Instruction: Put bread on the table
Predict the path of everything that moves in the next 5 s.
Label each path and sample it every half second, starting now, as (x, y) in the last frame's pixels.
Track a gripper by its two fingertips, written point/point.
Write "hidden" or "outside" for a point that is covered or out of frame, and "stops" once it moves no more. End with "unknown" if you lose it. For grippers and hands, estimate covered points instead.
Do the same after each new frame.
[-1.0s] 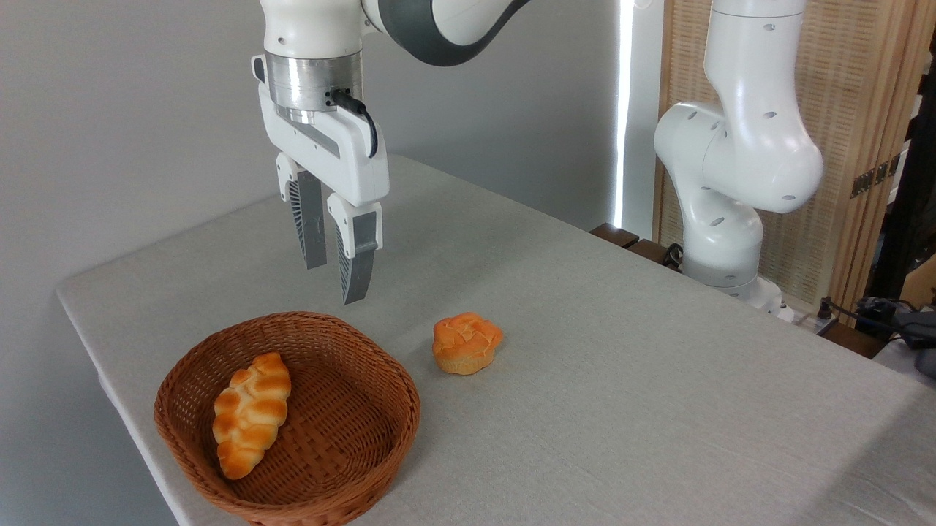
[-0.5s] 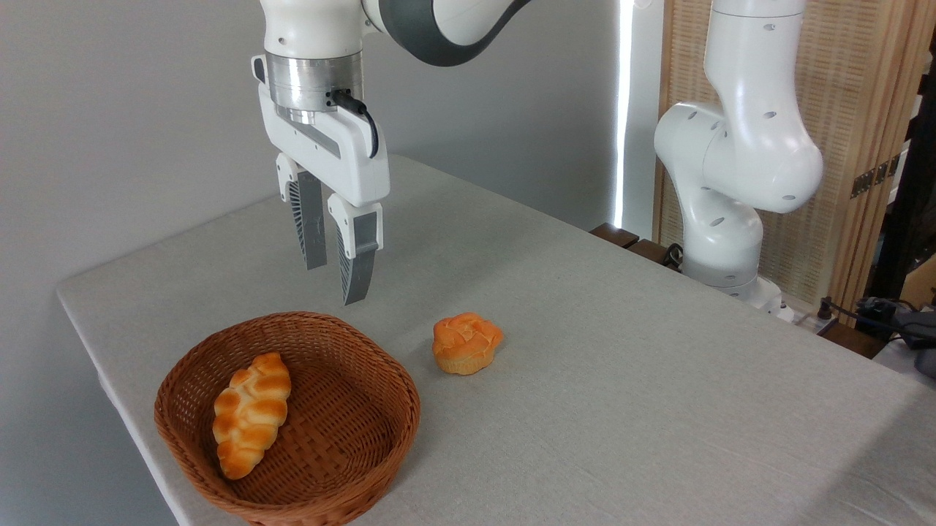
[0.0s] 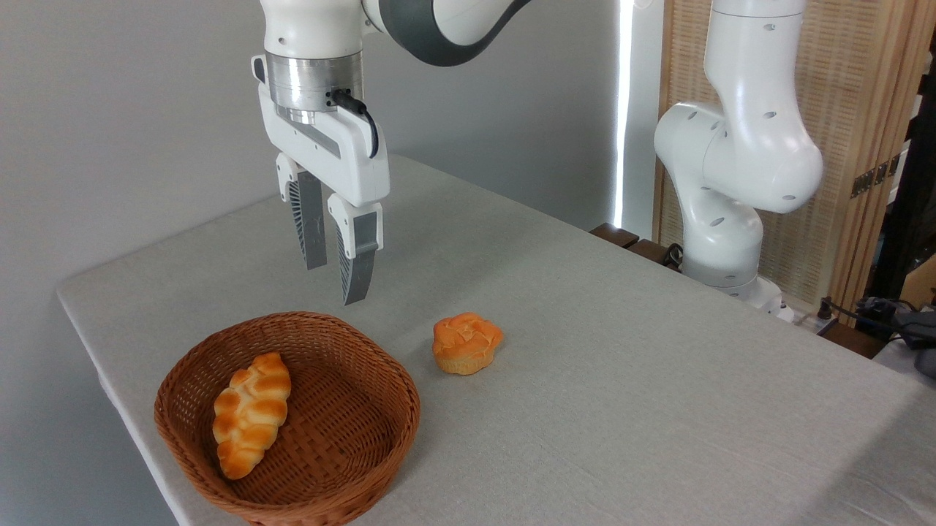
robot gripper: (316, 266)/(354, 302) (316, 266)/(354, 302) (311, 269)/(350, 305) (276, 283)/(313, 323) (224, 305)/(266, 348) (224, 367)/(290, 390) (206, 392)/(279, 408) (207, 397)/(275, 413) (212, 402)/(273, 418) (215, 402)/(269, 418) (208, 394)/(260, 412)

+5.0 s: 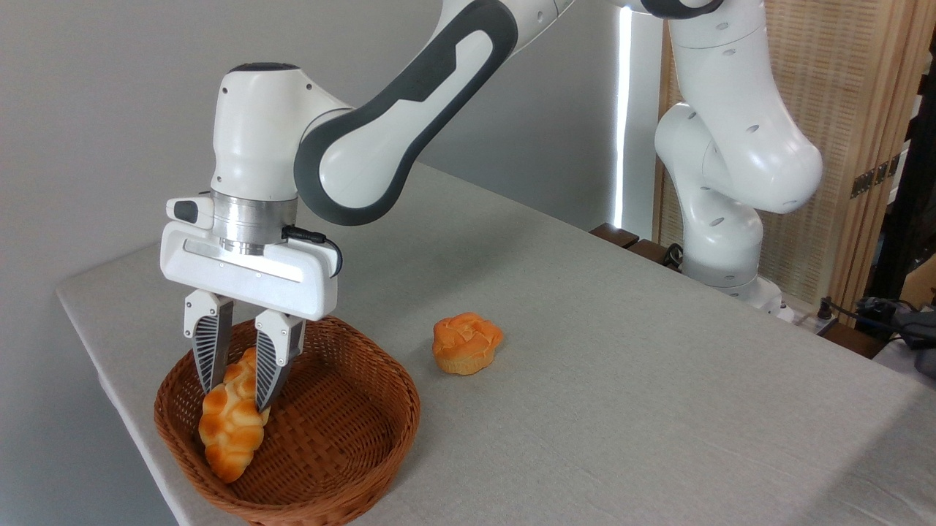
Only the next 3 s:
braided bread loaf: (234, 413) (228, 401) (230, 369) (290, 318) (380, 266) (394, 272) (408, 279)
robot gripper: (208, 394)/(260, 412) (202, 379)/(253, 395) (207, 344)/(257, 361) (270, 292)/(314, 309) (361, 243)/(395, 263) (368, 248)/(404, 270) (375, 252)/(412, 276)

